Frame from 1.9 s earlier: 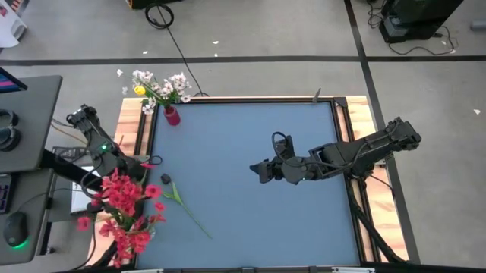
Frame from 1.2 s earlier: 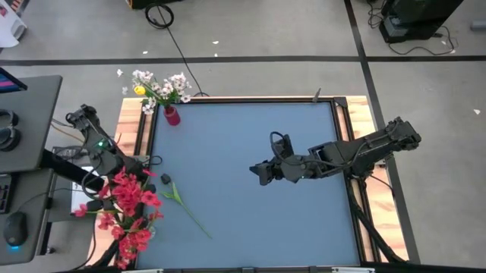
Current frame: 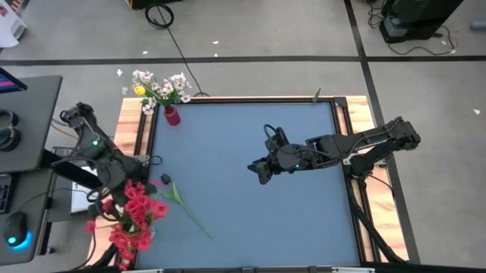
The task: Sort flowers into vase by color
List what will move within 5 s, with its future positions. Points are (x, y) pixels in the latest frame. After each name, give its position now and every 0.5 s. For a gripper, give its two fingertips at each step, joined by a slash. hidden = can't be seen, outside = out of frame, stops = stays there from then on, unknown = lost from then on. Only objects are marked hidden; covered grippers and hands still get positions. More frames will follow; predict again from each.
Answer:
robot's left gripper: (139, 222)/(124, 228) (140, 208)/(128, 216) (149, 187)/(144, 197) (151, 168)/(152, 176) (155, 155)/(160, 160) (163, 164)/(170, 166) (165, 174)/(173, 175) (155, 171)/(163, 172) (154, 155)/(161, 155) (152, 116)/(158, 116) (181, 138)/(189, 138)
robot's right gripper: (248, 167)/(253, 164) (247, 163)/(252, 159) (226, 191)/(231, 186) (224, 183)/(230, 180) (228, 179)/(233, 176) (244, 180)/(250, 176) (252, 176)/(256, 171) (253, 175)/(257, 170) (252, 171)/(256, 166) stops

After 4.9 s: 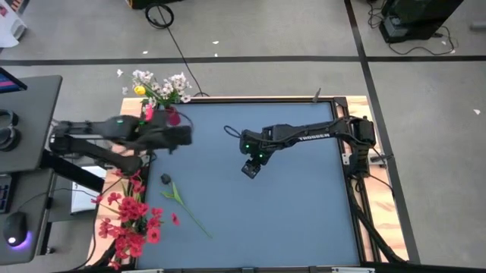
black tulip with green stem: (182, 203) (182, 203) (182, 203) (182, 203) (182, 203) (182, 201) (194, 190) (212, 184) (216, 181) (218, 178) (219, 173)
robot's left gripper: (176, 133)/(184, 133) (196, 170)/(204, 171) (188, 194)/(196, 194) (179, 203)/(188, 203) (180, 204)/(188, 204) (186, 202)/(188, 202) (195, 193)/(196, 193) (211, 190)/(211, 191) (218, 185)/(219, 186) (218, 185)/(219, 186) (215, 186)/(218, 190)
robot's right gripper: (249, 172)/(253, 167) (258, 176)/(262, 171) (269, 179)/(273, 173) (276, 184)/(279, 178) (275, 183)/(278, 178) (269, 187)/(273, 182) (235, 185)/(238, 181) (219, 180)/(221, 176) (216, 179)/(218, 175) (217, 178)/(217, 177) (217, 171)/(217, 171)

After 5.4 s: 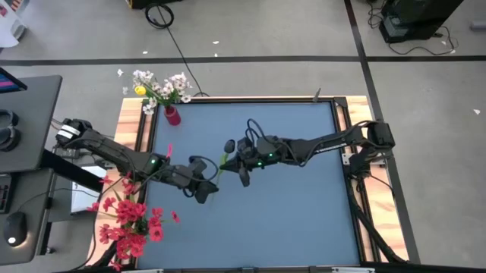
black tulip with green stem: (220, 170) (224, 168) (228, 166) (226, 165) (206, 159) (169, 147) (132, 143) (114, 158) (96, 172) (78, 186) (73, 191)
robot's left gripper: (216, 186)/(218, 189) (220, 184)/(222, 188) (227, 174)/(228, 179) (228, 177)/(228, 177) (206, 173)/(206, 173) (178, 158)/(178, 158) (135, 146)/(135, 146) (107, 172)/(107, 172) (96, 179)/(96, 179) (79, 196)/(79, 196) (100, 199)/(100, 199)
robot's right gripper: (220, 168)/(220, 167) (225, 166)/(225, 166) (227, 166)/(227, 166) (228, 167)/(228, 166) (240, 151)/(243, 147) (241, 150)/(245, 147) (240, 154)/(245, 152) (241, 155)/(246, 154) (241, 155)/(246, 154) (242, 159)/(247, 158) (244, 163)/(249, 163)

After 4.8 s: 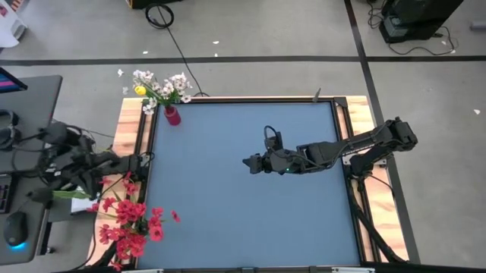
black tulip with green stem: (67, 195) (82, 185) (97, 175) (118, 172) (127, 185) (124, 191) (126, 188) (131, 185) (138, 174) (147, 151) (152, 163)
clear vase with red flowers: (132, 222) (132, 223) (132, 223) (134, 223) (133, 226) (131, 225) (131, 224) (131, 224) (134, 221) (148, 201) (202, 189)
robot's left gripper: (92, 199)/(92, 199) (100, 192)/(100, 192) (103, 184)/(103, 184) (137, 178)/(137, 178) (135, 196)/(135, 196) (129, 199)/(129, 199) (128, 195)/(128, 195) (126, 194)/(126, 194) (143, 188)/(143, 188) (160, 161)/(160, 161) (158, 177)/(158, 177)

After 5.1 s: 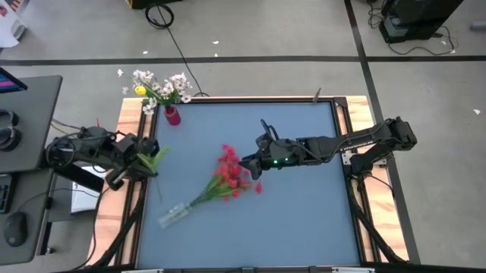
black tulip with green stem: (153, 166) (191, 162) (210, 167) (230, 176) (241, 190) (242, 193) (242, 193) (242, 193) (242, 193) (242, 193) (248, 190)
robot's left gripper: (158, 176)/(158, 176) (188, 172)/(188, 172) (214, 173)/(214, 173) (225, 180)/(226, 180) (218, 180)/(221, 184) (185, 201)/(192, 210) (173, 201)/(180, 212) (177, 200)/(182, 211) (180, 200)/(187, 211) (180, 210)/(186, 221) (189, 206)/(195, 215)
robot's right gripper: (238, 163)/(242, 160) (245, 154)/(250, 152) (253, 168)/(258, 166) (271, 183)/(277, 179) (282, 183)/(289, 176) (278, 188)/(283, 181) (268, 189)/(274, 184) (268, 191)/(274, 186) (268, 193)/(274, 188) (268, 195)/(275, 190) (276, 199)/(282, 193)

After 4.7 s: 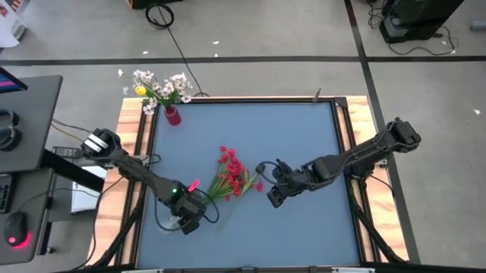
black tulip with green stem: (242, 193) (251, 188) (257, 185) (252, 185) stops
clear vase with red flowers: (216, 190) (223, 186) (229, 182) (229, 169) (194, 170) (187, 190) (191, 188) (195, 184) (187, 191) (175, 196) (176, 194)
robot's left gripper: (181, 211)/(187, 221) (194, 205)/(201, 213) (203, 201)/(210, 210) (204, 195)/(209, 205) (190, 196)/(194, 207) (181, 206)/(184, 219) (183, 201)/(185, 214) (185, 203)/(187, 216) (184, 209)/(185, 223) (181, 215)/(181, 230) (174, 217)/(173, 231)
robot's right gripper: (269, 196)/(276, 191) (281, 199)/(288, 193) (288, 204)/(295, 198) (287, 199)/(295, 194) (293, 206)/(301, 203) (303, 216)/(312, 212) (304, 214)/(313, 211) (307, 212)/(315, 207) (309, 214)/(317, 209) (309, 214)/(317, 208) (302, 211)/(309, 205)

